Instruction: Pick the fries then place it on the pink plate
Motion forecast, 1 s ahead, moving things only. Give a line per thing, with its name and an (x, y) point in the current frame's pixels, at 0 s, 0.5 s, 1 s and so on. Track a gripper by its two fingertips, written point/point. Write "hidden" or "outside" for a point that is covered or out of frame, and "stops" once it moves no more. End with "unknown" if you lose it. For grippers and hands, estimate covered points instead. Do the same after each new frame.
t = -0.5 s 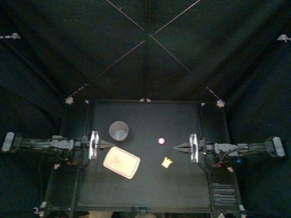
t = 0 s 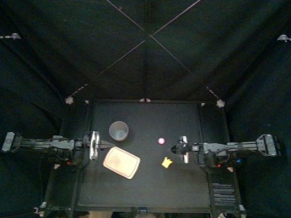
right gripper: (167, 151)/(167, 150) (166, 162)/(166, 148) (165, 171)/(161, 159)

